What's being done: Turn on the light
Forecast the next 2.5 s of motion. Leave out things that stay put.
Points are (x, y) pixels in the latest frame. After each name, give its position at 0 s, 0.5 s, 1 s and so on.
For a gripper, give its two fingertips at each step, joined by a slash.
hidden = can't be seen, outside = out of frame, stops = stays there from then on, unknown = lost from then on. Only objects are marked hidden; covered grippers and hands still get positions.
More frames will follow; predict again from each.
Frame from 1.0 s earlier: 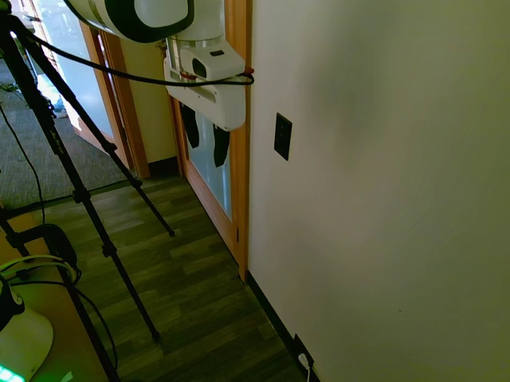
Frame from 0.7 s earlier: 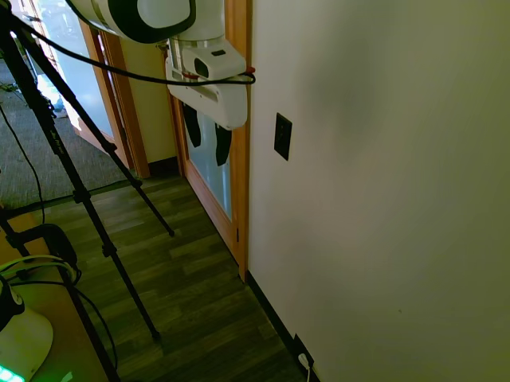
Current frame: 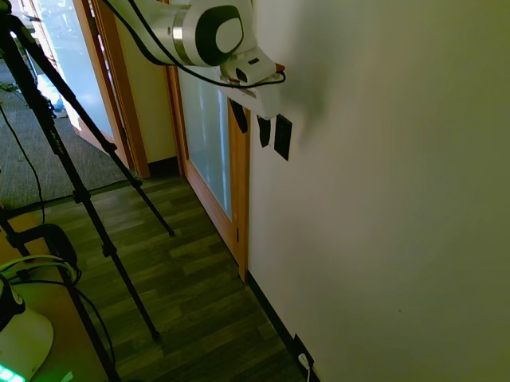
robot gripper with black fingers: (244, 133)/(265, 146) (262, 133)/(280, 147) (267, 137)/(283, 151) (270, 140)/(284, 153) (274, 142)/(286, 153) (277, 142)/(287, 152)

